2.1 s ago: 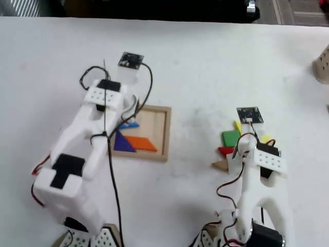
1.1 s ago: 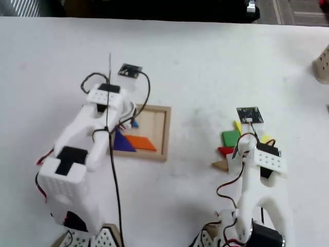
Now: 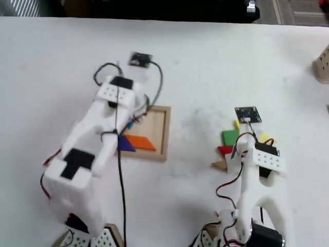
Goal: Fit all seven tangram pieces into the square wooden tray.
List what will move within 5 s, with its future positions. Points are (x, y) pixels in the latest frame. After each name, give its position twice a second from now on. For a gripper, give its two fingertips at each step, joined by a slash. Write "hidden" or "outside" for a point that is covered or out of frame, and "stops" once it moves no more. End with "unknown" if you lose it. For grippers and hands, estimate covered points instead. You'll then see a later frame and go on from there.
blue triangle: (130, 122) hidden hidden hidden hidden hidden hidden hidden (122, 116) stops
left gripper: (131, 118)/(135, 119) (132, 121)/(136, 123) (116, 119)/(120, 120) (114, 120)/(118, 121) (112, 121)/(117, 122) (118, 117)/(123, 118) (122, 122)/(127, 123) (126, 128)/(131, 129) (130, 135)/(134, 136) (133, 138)/(138, 139) (136, 140)/(141, 141)

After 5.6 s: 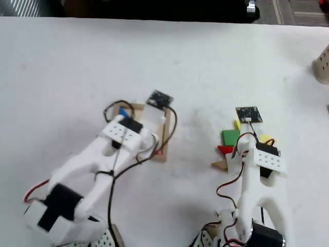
green square: (231, 138) (231, 138) (231, 138) hidden hidden hidden (232, 125) (232, 125) hidden hidden hidden
yellow triangle: (251, 137) (251, 137) (251, 136) (252, 132) (253, 128) stops
left gripper: (140, 143)/(145, 144) (111, 137)/(116, 138) (88, 133)/(93, 133) (86, 129)/(91, 129) (84, 125)/(89, 125) (82, 122)/(87, 122) (82, 122)/(87, 122) (82, 122)/(87, 122) (82, 122)/(87, 122) (82, 122)/(87, 122) (80, 121)/(85, 120)
right gripper: (237, 157)/(242, 158) (237, 158)/(242, 159) (236, 158)/(242, 158) (229, 160)/(238, 155) (223, 161)/(234, 152) (217, 163)/(231, 149) (218, 173)/(227, 162) (220, 167)/(226, 161) (221, 159)/(227, 153) (221, 150)/(228, 145) (200, 138)/(207, 133)

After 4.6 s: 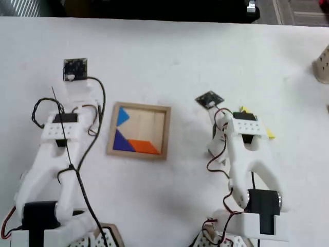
tan triangle: hidden hidden hidden hidden hidden hidden (146, 124) hidden hidden hidden (138, 136)
left gripper: (82, 121)/(87, 121) (79, 120)/(84, 120) (78, 120)/(83, 119) (78, 120)/(83, 119) (80, 120)/(85, 120) (82, 120)/(88, 120) (94, 120)/(99, 121) (119, 122)/(123, 123) (143, 123)/(148, 125) (140, 126)/(145, 128) (133, 129)/(137, 131)
right gripper: (222, 149)/(228, 143) (195, 136)/(202, 130) (167, 128)/(174, 122) (148, 131)/(155, 124) (178, 141)/(187, 135) (209, 150)/(219, 146) (228, 160)/(239, 156) (229, 168)/(240, 166) (230, 177)/(242, 177) stops

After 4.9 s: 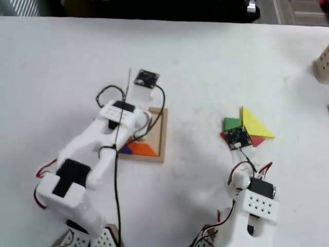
left gripper: (135, 130)/(139, 131) (125, 129)/(130, 130) (131, 132)/(135, 133) (136, 134)/(141, 136) (129, 130)/(134, 132) (131, 135)/(135, 137) (133, 135)/(137, 136) (133, 134)/(138, 136) (140, 141)/(145, 142) (137, 140)/(142, 142) (130, 137)/(135, 138)

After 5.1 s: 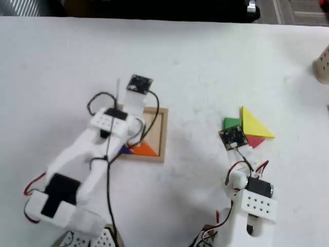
green square: (232, 125) (232, 125) (232, 125) (232, 125) (232, 125) (232, 125) hidden (231, 125) (225, 126) (214, 128) (212, 130)
left gripper: (129, 136)/(133, 137) (130, 136)/(135, 138) (131, 134)/(136, 136) (112, 129)/(117, 130) (96, 122)/(101, 123) (93, 121)/(98, 122) stops
right gripper: (228, 177)/(240, 177) (228, 177)/(240, 177) (228, 177)/(240, 177) (229, 177)/(241, 177) (233, 175)/(246, 174) (237, 157)/(250, 156) (224, 131)/(241, 128) (221, 123)/(239, 120) (216, 124)/(235, 121) (205, 127)/(224, 122) (202, 131)/(221, 126)

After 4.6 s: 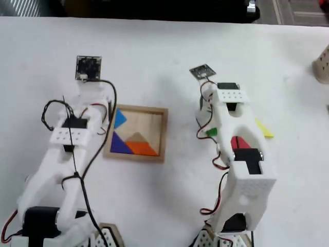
green square: (212, 129) (212, 130) hidden (210, 130) (204, 129) hidden hidden hidden (132, 122) stops
left gripper: (92, 120)/(97, 121) (93, 120)/(98, 121) (93, 120)/(98, 121) (92, 120)/(97, 121) (81, 120)/(87, 120) (69, 111)/(74, 110) (67, 109)/(72, 108) (67, 109)/(72, 108) (67, 109)/(72, 108) (88, 114)/(93, 113) (109, 119)/(114, 119)
right gripper: (203, 128)/(222, 122) (202, 132)/(221, 127) (203, 134)/(220, 129) (202, 130)/(219, 126) (195, 130)/(212, 125) (151, 129)/(166, 119) (127, 129)/(141, 118) (133, 125)/(148, 113) (145, 120)/(161, 108) (170, 137)/(187, 126) (195, 154)/(213, 145)

